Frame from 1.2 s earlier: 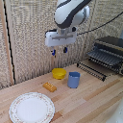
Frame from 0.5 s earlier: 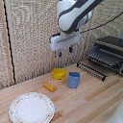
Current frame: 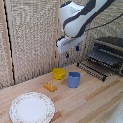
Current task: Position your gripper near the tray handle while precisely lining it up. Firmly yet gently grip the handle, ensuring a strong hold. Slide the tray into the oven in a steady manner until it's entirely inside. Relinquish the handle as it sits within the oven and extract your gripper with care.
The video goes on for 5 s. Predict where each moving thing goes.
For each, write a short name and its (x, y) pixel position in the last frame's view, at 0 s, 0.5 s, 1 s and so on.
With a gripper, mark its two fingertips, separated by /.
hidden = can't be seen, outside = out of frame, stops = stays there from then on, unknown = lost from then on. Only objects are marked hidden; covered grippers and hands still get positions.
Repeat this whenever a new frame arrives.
gray metal oven tray: (107, 56) (107, 56) (107, 56) (107, 56) (107, 56) (107, 56) (107, 56) (107, 56) (108, 56) (109, 55) (110, 55)
gripper: (77, 50)/(69, 56) (83, 48)/(75, 55) (89, 48)/(81, 55) (94, 50)/(86, 58) (98, 53)/(91, 61) (100, 54)/(94, 62) (102, 55)/(96, 63) (101, 57)/(97, 63) (100, 61)/(100, 62) (101, 60)/(101, 60) (102, 59)/(102, 59)

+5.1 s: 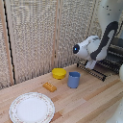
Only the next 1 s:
gray metal oven tray: (111, 54) (114, 53) (117, 51)
gripper: (103, 59)/(103, 59) (107, 58)/(107, 58) (112, 57)/(111, 57)

